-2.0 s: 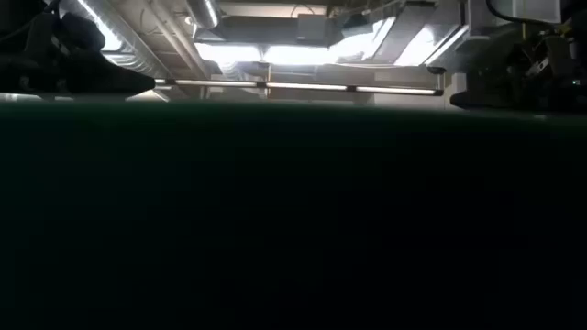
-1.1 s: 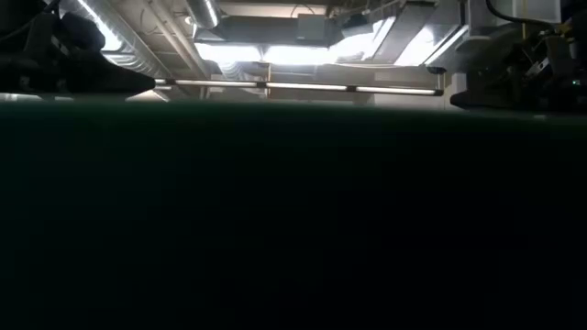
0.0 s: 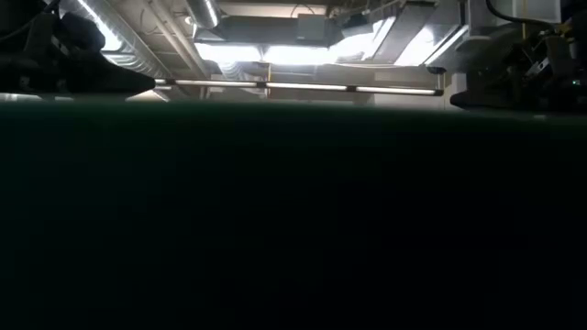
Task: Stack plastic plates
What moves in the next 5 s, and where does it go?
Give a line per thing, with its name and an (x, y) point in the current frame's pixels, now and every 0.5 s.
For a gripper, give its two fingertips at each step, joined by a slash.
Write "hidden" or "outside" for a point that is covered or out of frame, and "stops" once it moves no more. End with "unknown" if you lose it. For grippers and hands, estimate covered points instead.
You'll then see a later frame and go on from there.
dark green plate: (298, 218) (298, 218) (298, 218) (298, 218) (298, 218) (298, 218) (298, 175) (298, 172) (307, 128) (316, 191) (294, 201)
robot's left gripper: (153, 83)/(153, 83) (155, 80)/(155, 80) (152, 38)/(152, 38) (157, 58)/(157, 58) (158, 61)/(158, 61) (160, 62)/(160, 62) (162, 65)/(162, 65) stops
robot's right gripper: (452, 94)/(452, 94) (452, 76)/(452, 76) (427, 76)/(427, 76) (370, 72)/(370, 72) (325, 101)/(325, 101) (320, 130)/(318, 149) (301, 172)/(303, 185) (300, 189)/(302, 202) (302, 197)/(303, 201) (295, 180)/(295, 180) (301, 160)/(301, 160)

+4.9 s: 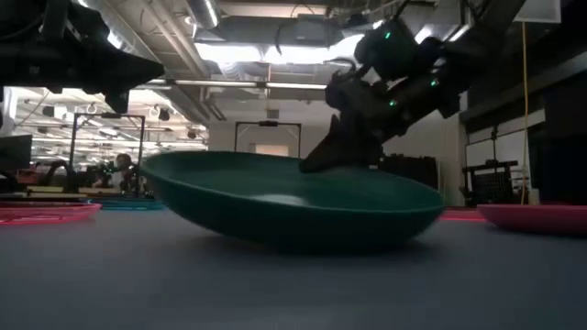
opaque magenta plate: (548, 219) (548, 219) (548, 219) (548, 219) (548, 217) (548, 214) (547, 210) (537, 214) (528, 212) (503, 193) (442, 155)
robot's right gripper: (299, 158)/(299, 158) (311, 177)/(311, 177) (311, 178)/(313, 181) (424, 139)/(422, 143) (479, 170)/(472, 171) (491, 208)/(479, 206) (498, 218)/(493, 218) (487, 209)/(486, 209) (483, 191)/(483, 191) (453, 160)/(453, 160) (399, 130)/(399, 130)

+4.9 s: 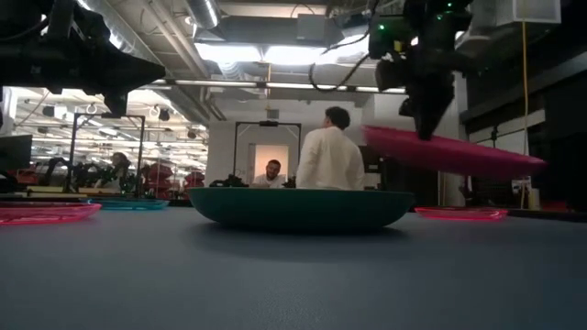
opaque magenta plate: (453, 153) (397, 160) (342, 167) (301, 175) (319, 182) hidden hidden hidden hidden hidden hidden
robot's right gripper: (417, 135)/(417, 135) (342, 135)/(342, 135) (324, 167)/(324, 167) (320, 174)/(320, 174) (319, 173)/(321, 176) (352, 132)/(351, 138) (479, 143)/(471, 153) outside outside outside outside

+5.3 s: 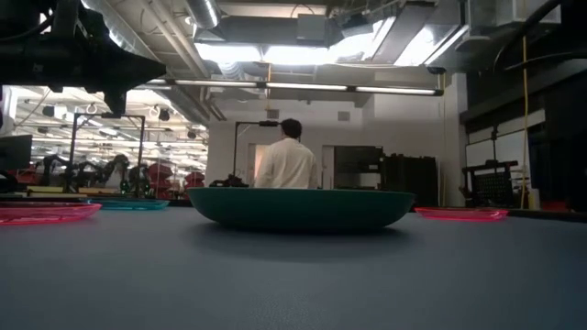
black plate: hidden hidden hidden (339, 149) (314, 170) (304, 182) (304, 188) stops
robot's left gripper: (165, 69)/(165, 69) (165, 68)/(165, 68) (166, 69)/(166, 69) (166, 68)/(166, 68) (166, 67)/(166, 67) (166, 66)/(166, 65) (166, 67)/(158, 53) (174, 69)/(166, 57) (141, 80)/(129, 67) (14, 162)/outside outside
robot's right gripper: outside (534, 148)/(534, 149) (403, 128)/(403, 128) (338, 144)/(338, 144) (326, 171)/(326, 171) (322, 158)/(325, 165) (300, 88)/(300, 97) (302, 57)/(302, 68) (302, 98)/(301, 105) (301, 114)/(300, 120) (300, 120)/(300, 124)

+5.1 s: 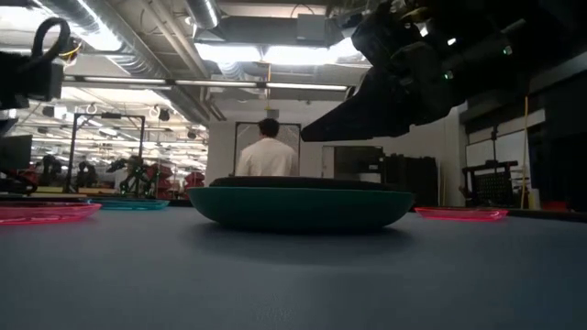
translucent pink plate: (39, 214) (40, 213) (50, 199) (89, 155) (173, 161) (258, 168) (309, 171) hidden hidden hidden hidden
robot's left gripper: outside outside outside (87, 108)/(87, 108) (235, 66)/(235, 66) (285, 150)/(285, 150) (283, 156)/(278, 161) (219, 110)/(211, 112) (162, 149)/(161, 152) (140, 184)/(141, 189) (131, 202)/(130, 208)
robot's right gripper: (300, 120)/(300, 125) (301, 123)/(301, 127) (303, 119)/(302, 125) (391, 68)/(376, 81) (461, 33)/(436, 56) (480, 77)/(458, 92) (461, 76)/(447, 89) (419, 92)/(416, 98) (397, 138)/(399, 140) (398, 161)/(401, 160) (399, 162)/(402, 160)

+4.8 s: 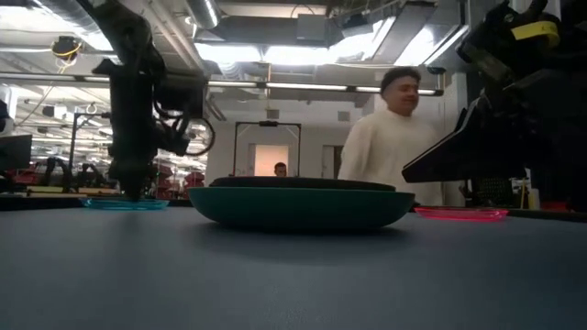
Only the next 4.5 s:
translucent blue plate: (125, 204) (125, 204) (130, 203) (135, 203) (166, 176) (213, 132) (271, 126) (309, 139) hidden hidden
robot's left gripper: (136, 195)/(136, 200) (134, 203)/(133, 209) (134, 203)/(133, 208) (134, 205)/(134, 205) (154, 172)/(154, 172) (199, 120)/(198, 120) (243, 104)/(243, 104) (281, 160)/(281, 160) (285, 170)/(282, 174) (255, 100)/(250, 103)
robot's right gripper: (399, 162)/(402, 161) (399, 162)/(402, 161) (399, 162)/(402, 160) (398, 164)/(400, 161) (406, 173)/(407, 171) (483, 162)/(466, 161) (508, 150)/(485, 156) (521, 156)/(494, 163) (521, 156)/(494, 163) (494, 146)/(476, 150)

